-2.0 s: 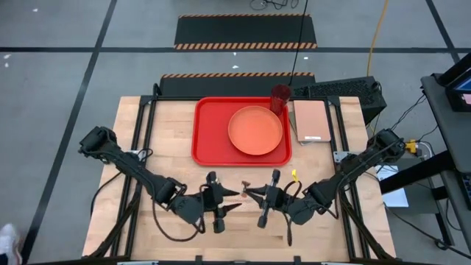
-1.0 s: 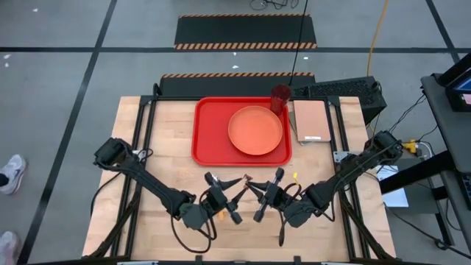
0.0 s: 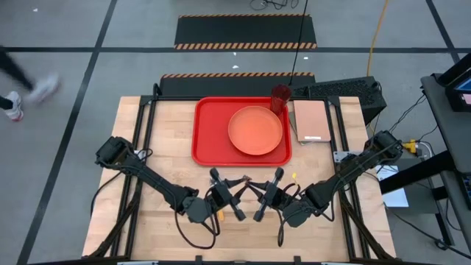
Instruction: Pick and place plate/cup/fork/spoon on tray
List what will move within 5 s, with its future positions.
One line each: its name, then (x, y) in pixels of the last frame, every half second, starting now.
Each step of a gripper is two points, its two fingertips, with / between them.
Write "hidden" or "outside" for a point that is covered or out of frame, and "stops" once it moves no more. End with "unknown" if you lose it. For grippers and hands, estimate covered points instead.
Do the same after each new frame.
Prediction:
fork with orange handle: (246, 182) (247, 183) (241, 173) (235, 138) (224, 137) (222, 134) (222, 134) (221, 134) (219, 132) stops
robot's left gripper: (249, 178)/(251, 182) (250, 180)/(250, 180) (245, 169)/(245, 170) (237, 141)/(237, 141) (228, 131)/(229, 131) (223, 127)/(223, 127) (222, 123)/(223, 123) (226, 130)/(227, 131) (223, 125)/(224, 125) (219, 124)/(222, 124) (215, 124)/(218, 126)
robot's right gripper: (245, 182)/(245, 182) (245, 182)/(245, 182) (251, 183)/(253, 179) (262, 195)/(264, 190) (264, 184)/(266, 180) (261, 179)/(263, 174) stops

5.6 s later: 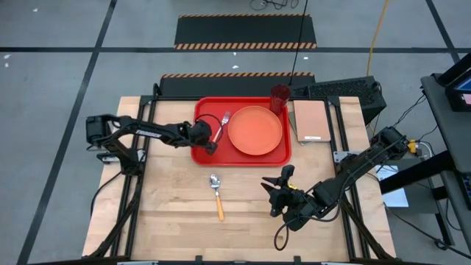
fork with orange handle: (219, 130) (219, 130) (220, 130) (222, 131) (224, 132) (226, 134) (228, 135) stops
robot's left gripper: (208, 138)/(208, 138) (208, 143)/(208, 144) (208, 144)/(208, 144) (213, 145)/(213, 145) (216, 148)/(216, 149) (218, 152)/(218, 152) (224, 153)/(224, 153) (227, 153)/(227, 153) (230, 153)/(230, 153) (230, 151)/(231, 151) (233, 148)/(233, 148)

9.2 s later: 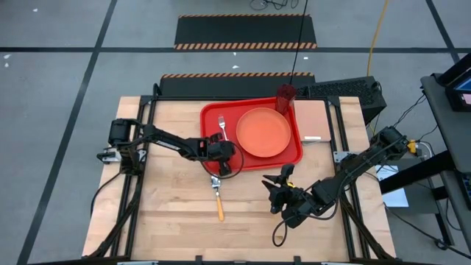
robot's left gripper: (231, 154)/(231, 154) (231, 155)/(231, 155) (231, 154)/(231, 155) (232, 152)/(232, 153) (230, 169)/(230, 169) (224, 193)/(224, 194) (218, 212)/(218, 212) (217, 218)/(217, 219) (217, 214)/(217, 215) (218, 212)/(218, 213) (213, 220)/(214, 221)
robot's right gripper: (262, 179)/(263, 175) (262, 179)/(263, 175) (262, 179)/(263, 175) (262, 179)/(263, 175) (270, 167)/(272, 164) (307, 154)/(307, 154) (313, 153)/(313, 153) (306, 150)/(306, 150) (302, 149)/(302, 149) (294, 149)/(294, 149) (300, 152)/(300, 152)

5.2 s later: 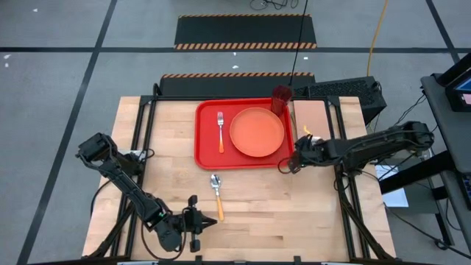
robot's left gripper: (217, 222)/(217, 223) (227, 212)/(227, 213) (236, 199)/(237, 200) (226, 191)/(227, 191) (214, 189)/(216, 190) (216, 193)/(226, 195) (215, 195)/(222, 197) (216, 199)/(218, 200) (216, 199)/(218, 200) (216, 197)/(219, 199) (212, 194)/(219, 198)
robot's right gripper: (298, 153)/(298, 153) (286, 164)/(286, 164) (284, 170)/(284, 170) stops

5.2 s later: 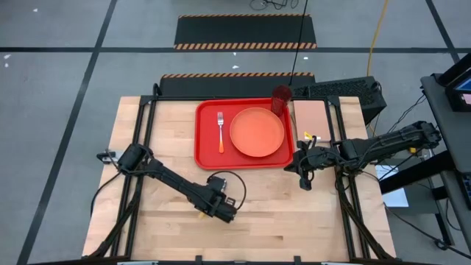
spoon with orange handle: (213, 199) (213, 199) (213, 199) (213, 199) (213, 199) (212, 199) (212, 180) (213, 160) (213, 140) (212, 137) (212, 135)
robot's left gripper: (212, 193)/(218, 196) (213, 194)/(219, 197) (213, 194)/(219, 198) (211, 196)/(218, 199) (211, 197)/(213, 198) (211, 197)/(212, 198) (212, 185)/(214, 186) (215, 155)/(217, 156) (213, 133)/(216, 133) stops

